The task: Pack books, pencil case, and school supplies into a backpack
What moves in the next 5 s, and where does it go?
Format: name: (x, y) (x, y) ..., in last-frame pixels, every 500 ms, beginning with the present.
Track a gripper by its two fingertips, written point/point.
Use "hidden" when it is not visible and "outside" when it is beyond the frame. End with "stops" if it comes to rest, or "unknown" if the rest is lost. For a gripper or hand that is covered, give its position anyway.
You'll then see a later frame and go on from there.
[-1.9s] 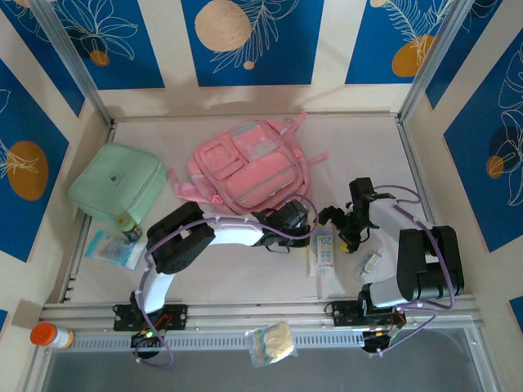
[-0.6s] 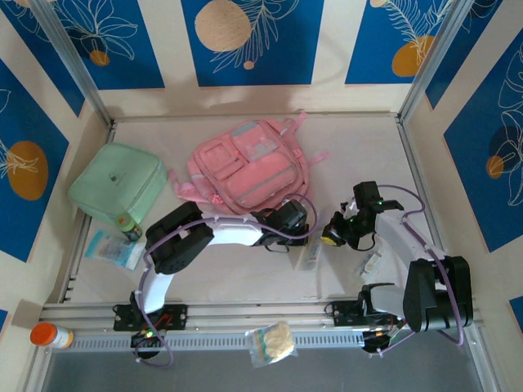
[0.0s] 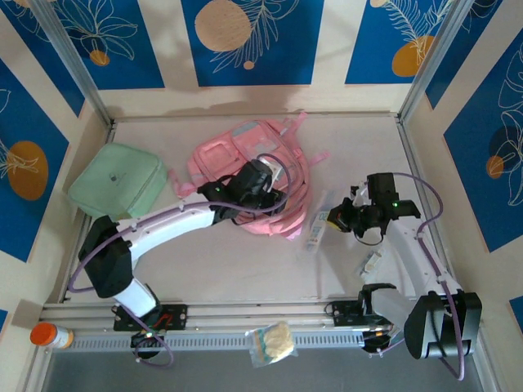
pink backpack: (251, 173) (251, 173) (250, 172) (253, 177) (256, 184) stops
clear plastic pencil case: (320, 221) (316, 214) (315, 209) (298, 196) (272, 179) hidden hidden hidden hidden hidden hidden
left gripper: (281, 212)/(283, 203) (269, 215)/(273, 203) (266, 202)/(269, 198) (260, 177)/(263, 174) (261, 175)/(264, 171) (261, 174)/(264, 171) (264, 182)/(266, 178) (254, 194)/(255, 188) (230, 198)/(230, 189) (227, 200)/(226, 191) (223, 202)/(221, 192)
right gripper: (325, 220)/(328, 223) (323, 212)/(325, 216) (321, 208)/(324, 212) (304, 197)/(307, 200) (275, 179)/(277, 183) (267, 178)/(271, 183) (283, 182)/(287, 187) (298, 194)/(302, 198) (290, 215)/(294, 218) (283, 217)/(286, 220) (275, 219)/(278, 222)

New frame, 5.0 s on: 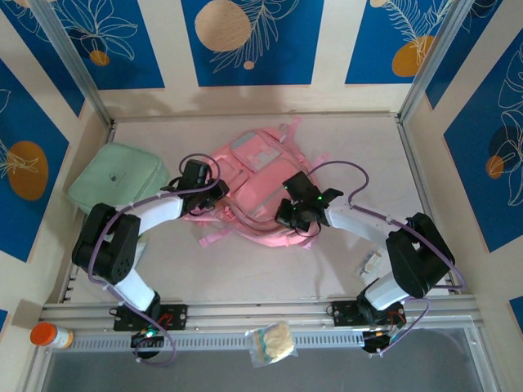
pink backpack: (258, 185) (258, 185) (259, 185) (262, 181) (265, 181) stops
left gripper: (223, 202)/(221, 192) (222, 204)/(222, 198) (222, 207)/(224, 204) (226, 210)/(228, 207) (236, 213)/(237, 210) (243, 212)/(244, 208) (243, 212)/(244, 209) (243, 212)/(244, 209) (243, 212)/(244, 209) (237, 207)/(239, 204) (233, 204)/(235, 201)
right gripper: (275, 219)/(278, 222) (276, 218)/(278, 221) (278, 214)/(280, 217) (286, 201)/(288, 204) (282, 201)/(285, 206) (255, 222)/(258, 231) (248, 218)/(251, 225) (251, 222)/(253, 225) (251, 222)/(253, 225) (262, 225)/(265, 228) (269, 228)/(271, 231)

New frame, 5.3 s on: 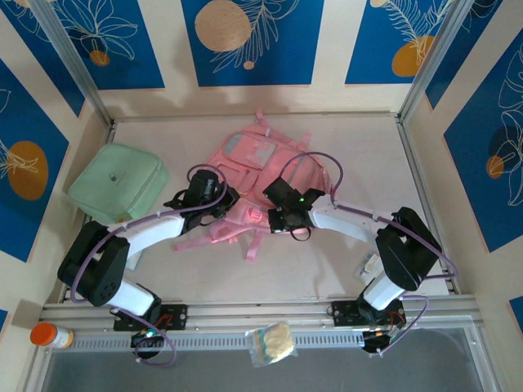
left gripper: (233, 203)/(235, 200) (231, 194)/(233, 191) (228, 169)/(230, 166) (232, 187)/(233, 183) (235, 204)/(237, 201) (225, 201)/(227, 198) (226, 195)/(226, 190) (234, 201)/(235, 196) (240, 212)/(240, 207) (245, 222)/(245, 218) (232, 220)/(233, 217)
right gripper: (269, 229)/(271, 232) (270, 225)/(273, 229) (255, 225)/(257, 229) (255, 228)/(257, 231) (255, 230)/(257, 233) (258, 230)/(261, 233) (255, 230)/(257, 233) (252, 231)/(254, 235) (253, 232)/(256, 235) (254, 233)/(257, 236) (260, 233)/(262, 237)

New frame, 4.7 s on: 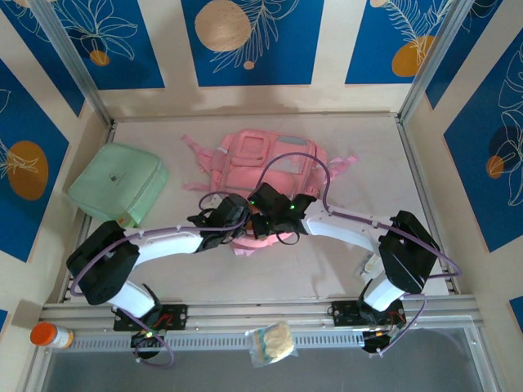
pink backpack: (266, 186) (257, 185) (253, 186) (249, 187) (246, 187) stops
left gripper: (247, 226)/(248, 223) (222, 216)/(224, 213) (216, 214)/(218, 211) (210, 212)/(212, 208) (216, 212)/(218, 208) (230, 214)/(232, 210) (241, 215)/(242, 211) (238, 211)/(239, 206) (239, 210)/(240, 204) (253, 219)/(254, 210) (254, 214)/(255, 209)
right gripper: (255, 233)/(257, 236) (263, 234)/(266, 237) (272, 220)/(275, 223) (282, 206)/(284, 209) (280, 198)/(282, 201) (271, 194)/(273, 197) (263, 191)/(265, 194) (258, 192)/(260, 195) (253, 192)/(256, 195) stops

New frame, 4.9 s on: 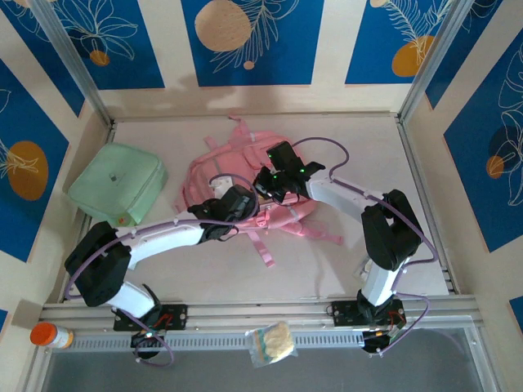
left gripper: (255, 214)/(256, 209) (252, 214)/(252, 210) (241, 219)/(242, 214) (235, 219)/(236, 213) (238, 215)/(239, 210) (240, 211)/(241, 207) (245, 214)/(246, 210) (250, 216)/(251, 213) (253, 219)/(254, 215) (247, 220)/(248, 217) (238, 221)/(239, 218)
right gripper: (254, 191)/(258, 197) (251, 190)/(255, 195) (246, 189)/(249, 192) (246, 189)/(248, 192) (246, 189)/(248, 192) (245, 189)/(248, 193) (251, 184)/(255, 187) (258, 178)/(261, 182) (259, 182)/(266, 188) (259, 191)/(268, 200) (271, 189)/(276, 195)

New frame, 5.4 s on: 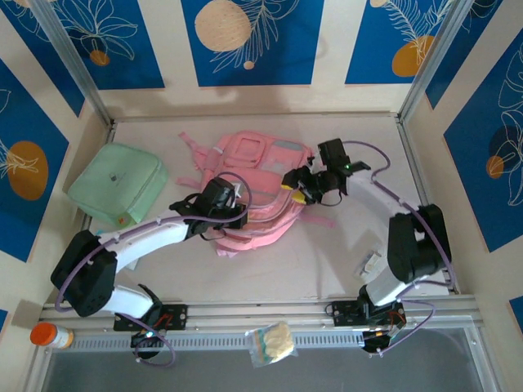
pink backpack: (257, 188) (256, 188) (260, 185) (264, 182) (265, 181) (264, 180) (262, 177) stops
small white packet: (371, 262) (371, 262) (371, 262) (371, 262) (371, 262) (371, 262) (371, 262) (371, 262) (371, 262) (368, 260) (362, 255)
left gripper: (243, 222)/(244, 219) (247, 224)/(248, 220) (242, 220)/(243, 217) (237, 216)/(239, 213) (235, 216)/(236, 212) (231, 212)/(232, 208) (234, 212)/(236, 207) (257, 227)/(259, 222) (279, 239)/(281, 234) stops
right gripper: (282, 186)/(293, 199) (267, 203)/(274, 211) (278, 188)/(286, 196) (290, 174)/(298, 182) (292, 173)/(297, 178) (292, 171)/(295, 175) (297, 170)/(310, 178) (327, 190)/(350, 211) (355, 220)/(378, 250) (353, 235)/(373, 263) (346, 237)/(367, 264)

